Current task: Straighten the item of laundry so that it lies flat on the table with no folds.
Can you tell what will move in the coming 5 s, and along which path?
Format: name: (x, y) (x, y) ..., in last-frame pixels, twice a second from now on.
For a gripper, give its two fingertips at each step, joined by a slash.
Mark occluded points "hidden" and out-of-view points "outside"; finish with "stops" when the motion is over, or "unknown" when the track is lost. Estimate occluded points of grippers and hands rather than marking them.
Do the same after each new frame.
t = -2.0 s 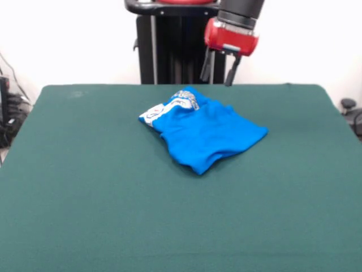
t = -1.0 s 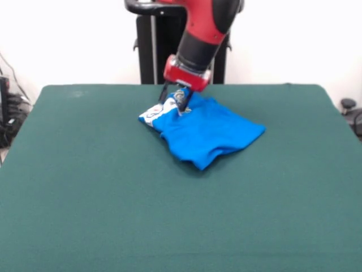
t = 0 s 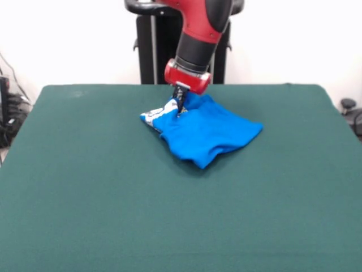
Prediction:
blue printed T-shirt: (201, 127) (200, 122) (198, 112) (199, 100) (205, 90) (215, 73) (211, 72) (192, 102) (180, 116) (178, 129) (177, 160)
gripper: (175, 111)/(175, 111) (178, 97)/(178, 97) (190, 65)/(190, 65) (196, 44)/(196, 44) (207, 27)/(207, 27) outside outside (191, 33)/(191, 33) (184, 47)/(184, 47) (175, 66)/(175, 66) (197, 105)/(197, 105)

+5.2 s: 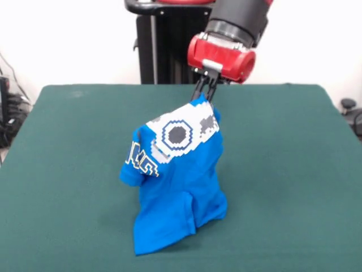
blue printed T-shirt: (176, 173) (168, 175) (161, 146) (160, 134) (160, 130) (160, 130) (160, 130) (160, 130) (160, 131) (161, 138) (162, 145)
gripper: (197, 111)/(197, 111) (176, 119)/(176, 119) (161, 110)/(161, 110) (154, 105)/(154, 105) (155, 108)/(155, 108) (156, 110)/(156, 110) (156, 109)/(156, 109) (156, 109)/(156, 109) (157, 105)/(157, 105) (156, 104)/(156, 104) (163, 110)/(152, 100)

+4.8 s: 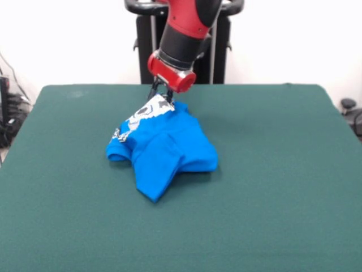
blue printed T-shirt: (162, 145) (162, 144) (163, 146) (163, 153) (162, 159) (157, 162) (156, 161) (156, 160) (156, 160) (156, 160) (151, 158)
gripper: (158, 108)/(154, 105) (169, 103)/(158, 92) (173, 106)/(161, 95) (186, 141)/(171, 130) (180, 155)/(165, 144) (176, 156)/(161, 145) (173, 141)/(158, 129) (174, 129)/(158, 116) (186, 165)/(167, 152) (201, 187)/(182, 175) (188, 182)/(170, 170)

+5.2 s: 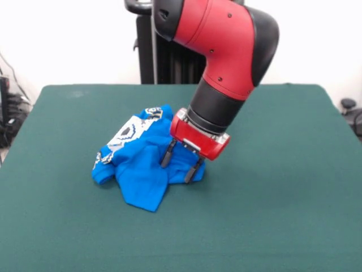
blue printed T-shirt: (148, 156) (147, 155) (146, 156) (143, 156) (142, 156) (144, 156) (146, 153) (144, 148) (137, 144) (131, 139) (129, 139)
gripper: (184, 180)/(166, 168) (180, 175)/(163, 163) (177, 179)/(159, 167) (162, 186)/(144, 173) (160, 186)/(142, 174) (169, 182)/(151, 170) (176, 172)/(158, 160) (174, 162)/(158, 149) (156, 144)/(141, 130) (142, 137)/(129, 122) (139, 144)/(128, 129)

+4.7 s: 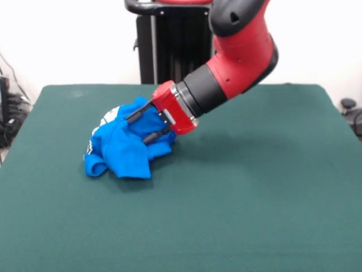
blue printed T-shirt: (130, 139) (128, 138) (125, 136) (121, 134) (120, 131) (137, 121) (163, 100) (153, 87) (123, 117) (131, 144) (181, 161)
gripper: (140, 141)/(128, 125) (138, 145)/(127, 130) (127, 133)/(127, 133) (113, 123)/(113, 123) (100, 112)/(100, 112) (119, 98)/(119, 98) (145, 71)/(145, 71) (137, 55)/(137, 55) (98, 86)/(98, 86) (108, 114)/(108, 114) (176, 128)/(176, 128)

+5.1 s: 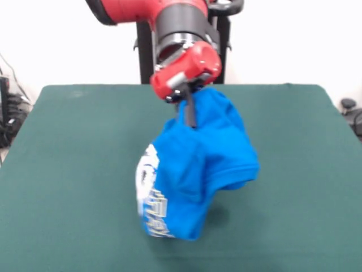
blue printed T-shirt: (192, 164) (251, 153) (264, 126) (234, 117) (249, 101) (284, 62) (286, 53) (282, 62) (271, 116) (270, 118) (259, 119)
gripper: (180, 128)/(180, 128) (242, 120)/(242, 120) (254, 81)/(254, 81) (212, 100)/(212, 100) (235, 86)/(235, 86) (282, 39)/(282, 39) (287, 22)/(287, 22) (286, 17)/(286, 15) (283, 51)/(278, 47) (262, 98)/(254, 90) (231, 119)/(222, 109)

